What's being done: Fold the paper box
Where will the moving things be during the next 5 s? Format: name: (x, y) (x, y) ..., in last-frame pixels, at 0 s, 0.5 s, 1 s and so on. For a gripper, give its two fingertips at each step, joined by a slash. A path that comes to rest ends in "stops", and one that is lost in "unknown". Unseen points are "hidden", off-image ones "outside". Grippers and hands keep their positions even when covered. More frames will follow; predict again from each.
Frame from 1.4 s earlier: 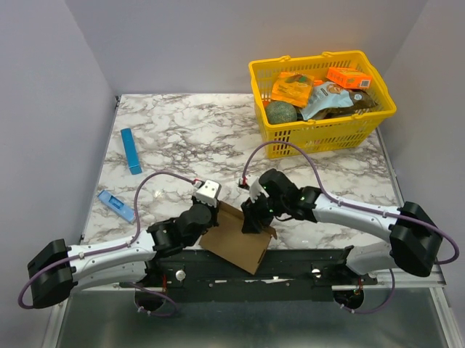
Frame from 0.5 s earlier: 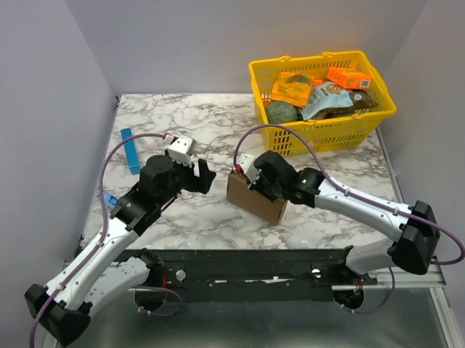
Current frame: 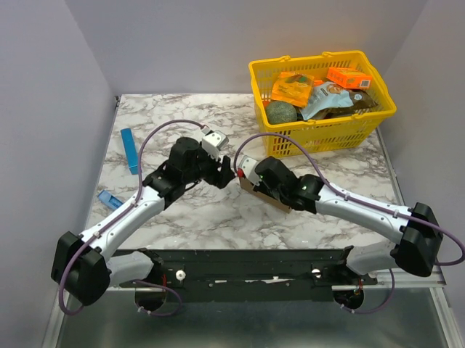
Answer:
robot's left gripper: (223, 165)/(236, 174) (229, 156)/(245, 161) (236, 159)/(244, 160) (240, 158)/(243, 158) stops
robot's right gripper: (270, 183)/(272, 179) (267, 185)/(269, 180) (265, 186)/(269, 179) (261, 193)/(274, 175) (265, 184)/(287, 168) (290, 196)/(305, 189) (291, 194)/(301, 189) (293, 190)/(294, 189) (287, 188)/(294, 185) (292, 191)/(294, 190) (292, 194)/(292, 194)

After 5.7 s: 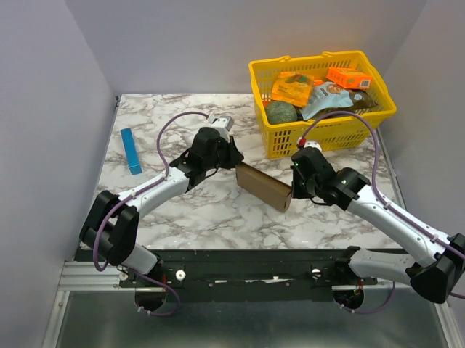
brown cardboard box: (264, 187) (264, 185) (265, 181) (265, 179) (265, 177) (266, 177) (267, 178) (269, 178) (271, 178) (267, 188) (267, 187)
robot's left gripper: (243, 158)/(243, 158) (242, 157)/(243, 157) (241, 158)/(242, 158) (241, 158)/(241, 158) (240, 157)/(241, 158) (243, 157)/(243, 157) (244, 158)/(244, 158) (245, 158)/(245, 158) (246, 159)/(246, 159) (239, 188)/(239, 188) (234, 182)/(236, 183)
robot's right gripper: (292, 190)/(292, 190) (293, 186)/(293, 186) (294, 177)/(294, 177) (294, 172)/(294, 172) (293, 169)/(293, 169) (296, 172)/(297, 172) (297, 172)/(301, 172) (301, 172)/(303, 172) (302, 171)/(302, 171) (295, 169)/(295, 169) (294, 171)/(294, 171)

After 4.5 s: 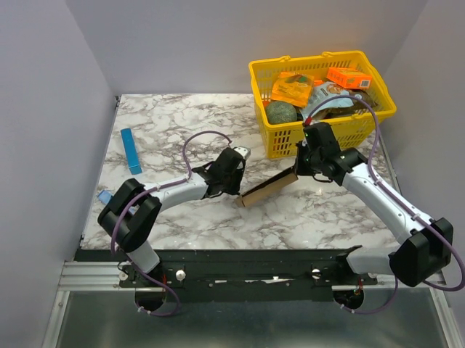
brown cardboard box: (267, 188) (267, 187) (266, 186) (265, 185) (265, 185) (267, 183) (270, 178) (271, 176) (269, 176) stops
robot's left gripper: (239, 188)/(239, 188) (234, 182)/(236, 183) (209, 147)/(226, 151) (228, 174)/(241, 184) (230, 181)/(240, 188) (237, 186)/(237, 186) (244, 174)/(244, 174) (245, 164)/(245, 164) (245, 162)/(245, 162) (236, 161)/(236, 161) (236, 161)/(236, 161)

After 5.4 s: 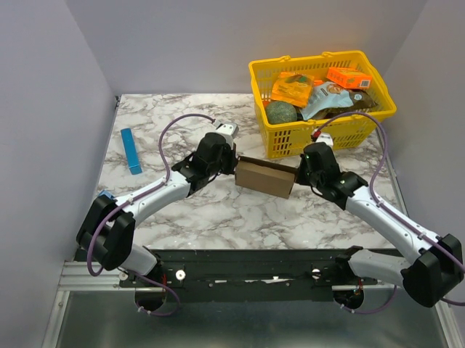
robot's left gripper: (237, 161)/(237, 161) (238, 162)/(238, 162) (237, 161)/(237, 161) (238, 161)/(238, 161) (239, 161)/(239, 161) (239, 161)/(239, 161) (240, 161)/(240, 161) (240, 161)/(240, 161) (229, 166)/(239, 171) (228, 149)/(246, 152) (238, 151)/(249, 151)
robot's right gripper: (298, 173)/(298, 173) (294, 175)/(294, 175) (293, 181)/(293, 181) (287, 190)/(308, 192) (284, 186)/(309, 177) (266, 189)/(286, 171) (269, 188)/(283, 175) (272, 185)/(282, 178) stops

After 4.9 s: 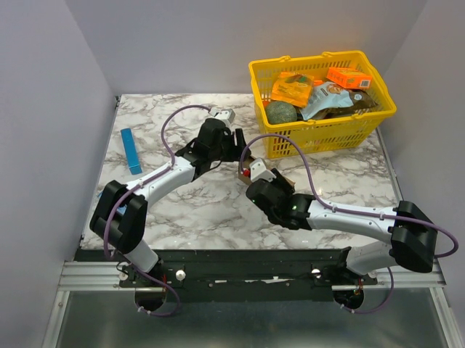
robot's right gripper: (273, 185)/(283, 178) (274, 185)/(283, 179) (275, 184)/(282, 180) (274, 185)/(282, 180) (265, 191)/(281, 180) (258, 189)/(280, 175) (258, 193)/(277, 178) (265, 188)/(274, 180) (262, 190)/(281, 176) (266, 176)/(281, 167) (269, 186)/(275, 183)

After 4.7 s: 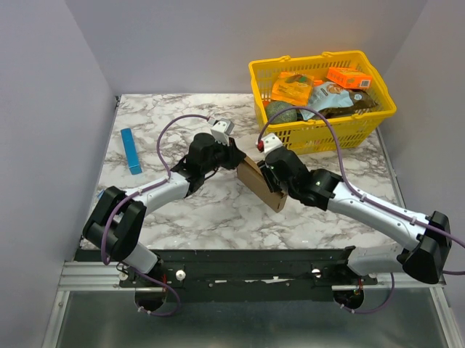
robot's right gripper: (267, 177)/(276, 171) (269, 187)/(274, 184) (265, 188)/(274, 185) (261, 189)/(273, 189) (274, 199)/(282, 198) (279, 201)/(286, 200) (273, 200)/(279, 198) (272, 201)/(277, 199) (271, 203)/(276, 202) (255, 191)/(276, 183) (252, 183)/(274, 172)

